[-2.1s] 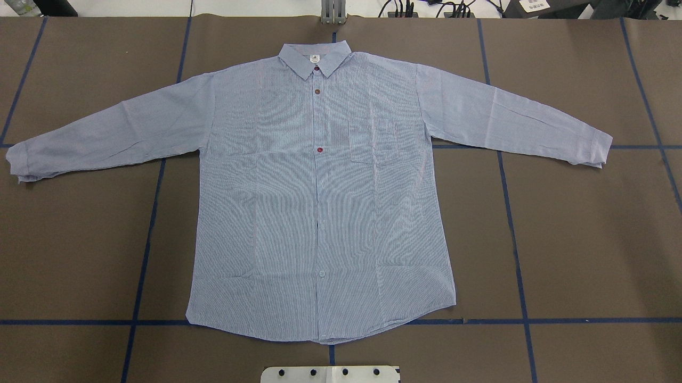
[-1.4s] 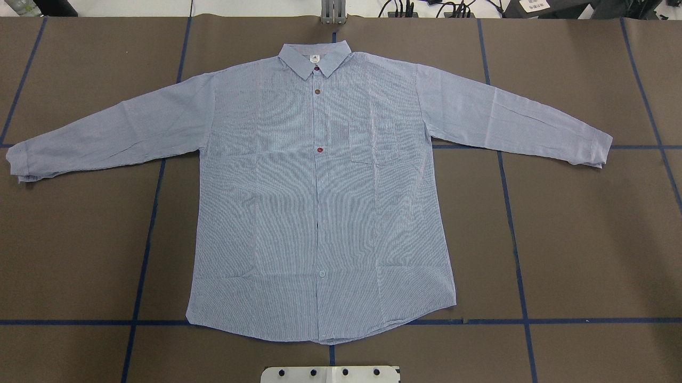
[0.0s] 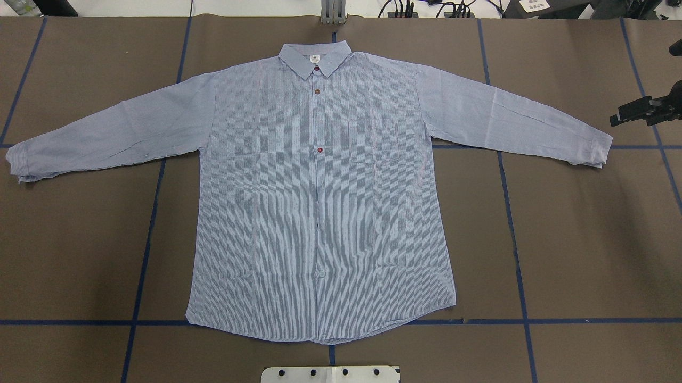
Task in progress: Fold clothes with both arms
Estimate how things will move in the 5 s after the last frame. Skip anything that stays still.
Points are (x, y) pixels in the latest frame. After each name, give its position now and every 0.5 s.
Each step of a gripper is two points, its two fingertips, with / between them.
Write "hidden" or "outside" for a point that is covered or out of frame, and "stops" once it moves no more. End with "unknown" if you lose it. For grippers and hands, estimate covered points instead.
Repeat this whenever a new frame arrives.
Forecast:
light blue striped shirt: (315, 187) (315, 187) (315, 187) (315, 187) (315, 187) (316, 187) (309, 189) (301, 191) (293, 192) stops
robot's right gripper: (613, 122)/(647, 121) (587, 135)/(617, 138) (584, 147)/(608, 149) (587, 153)/(607, 156) (586, 157)/(604, 160) (591, 158)/(593, 158) (562, 134)/(564, 134) (466, 106)/(468, 106) (364, 102)/(366, 102) (307, 120)/(309, 120) (287, 143)/(289, 143)

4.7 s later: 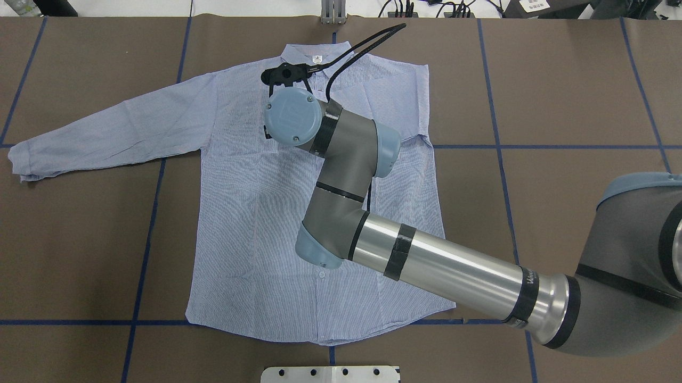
robot's right gripper: (298, 129)/(300, 129) (284, 148)/(286, 147) (268, 154)/(287, 149) (253, 152)/(290, 141) (270, 130)/(307, 122) (277, 140)/(310, 137) (277, 152)/(305, 148) (250, 158)/(279, 154) (219, 164)/(250, 160) (249, 116)/(291, 110) (379, 74)/(421, 62)

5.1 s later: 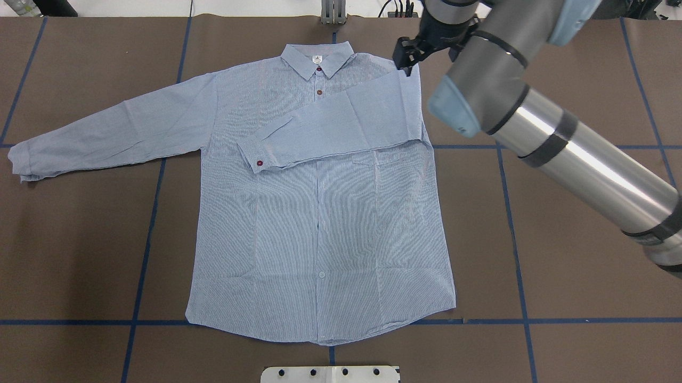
light blue striped shirt: (289, 193) (289, 193) (289, 193) (289, 193) (289, 193) (289, 193) (290, 193) (300, 195) (310, 197) (318, 199) (321, 201)
robot's left gripper: outside outside outside/(8, 164) (3, 164)/(34, 165) (13, 167)/(43, 168) (23, 169)/(42, 169) (41, 170)/(43, 170) (70, 148)/(72, 148) (163, 100)/(165, 100) (285, 106)/(287, 106) (343, 142)/(345, 141)
robot's right gripper: (407, 73)/(448, 59) (486, 80)/(526, 64) (490, 82)/(530, 66) stops

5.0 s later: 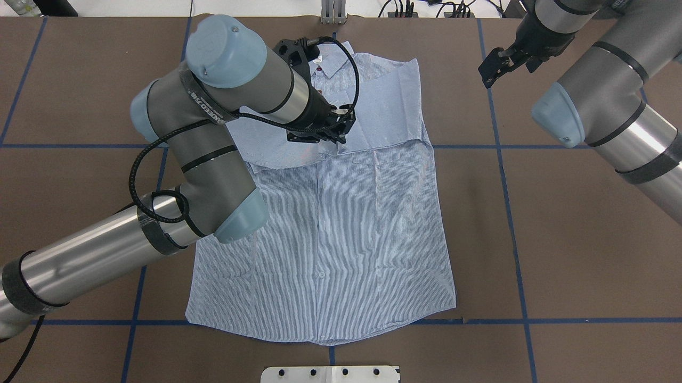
robot's left gripper: (340, 139)/(342, 138) (351, 176)/(373, 171) (365, 193)/(402, 186) (305, 211)/(345, 208) (238, 232)/(277, 233) (185, 265)/(223, 268) (182, 292)/(214, 294) (185, 301)/(209, 303) (185, 306)/(205, 308) (185, 311)/(203, 312) (193, 316)/(195, 316)
robot's right gripper: (487, 84)/(527, 69) (487, 84)/(527, 70) (483, 85)/(524, 72) (460, 131)/(502, 127) (440, 224)/(486, 227) (439, 259)/(484, 261) stops

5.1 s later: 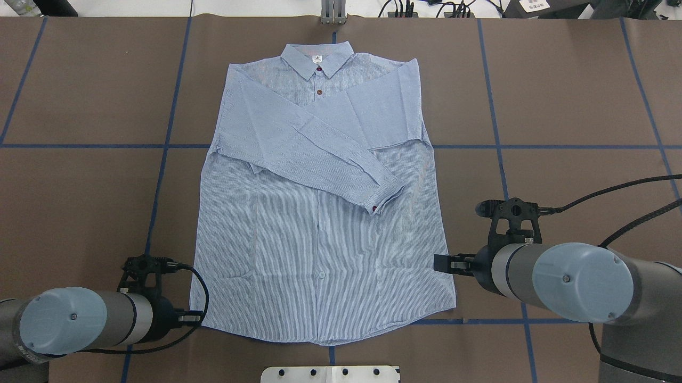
light blue striped shirt: (322, 202) (322, 202) (322, 202) (322, 202) (322, 202) (322, 202) (322, 202) (322, 202) (322, 203) (324, 219) (332, 252)
robot's left gripper: (194, 317)/(195, 317) (196, 317)/(196, 317) (198, 315)/(199, 315) (199, 313)/(199, 313) (197, 313)/(198, 313) (196, 313)/(197, 313) (197, 314)/(197, 314) (197, 315)/(197, 315) (199, 315)/(200, 315) (205, 333)/(206, 333) (195, 365)/(195, 365)
robot's right gripper: (443, 261)/(488, 264) (464, 267)/(508, 270) (458, 278)/(497, 286) (449, 291)/(474, 297) (444, 299)/(454, 301) (447, 300)/(454, 301) (450, 302)/(459, 304) (448, 304)/(455, 306) (450, 304)/(451, 304) (465, 308)/(465, 308) (496, 338)/(497, 338)

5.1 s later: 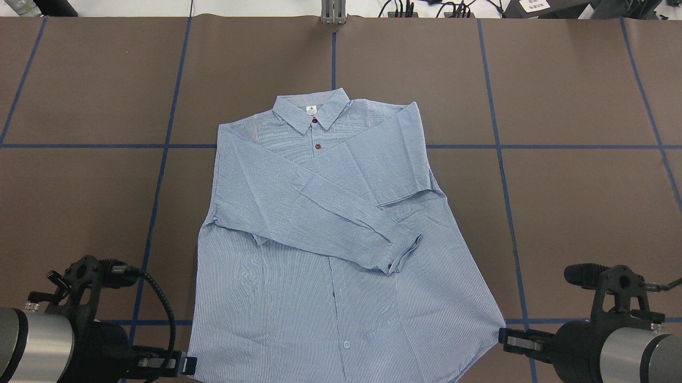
light blue striped shirt: (334, 259) (331, 228) (328, 197) (327, 181) (325, 175) stops
robot's left gripper: (193, 364)/(194, 364) (201, 294)/(201, 294) (206, 201)/(207, 201) (206, 154)/(206, 154) (202, 141)/(203, 141) (202, 129)/(202, 129) (201, 133)/(201, 133) (204, 136)/(204, 136) (206, 138)/(211, 138) (184, 158)/(218, 159) (182, 197)/(218, 199)
robot's right gripper: (500, 335)/(501, 335) (482, 260)/(482, 260) (455, 172)/(456, 172) (445, 131)/(445, 131) (428, 106)/(429, 106) (417, 71)/(417, 71) (423, 85)/(423, 85) (429, 100)/(429, 100) (426, 104)/(432, 105) (435, 91)/(466, 92) (445, 85)/(484, 85)

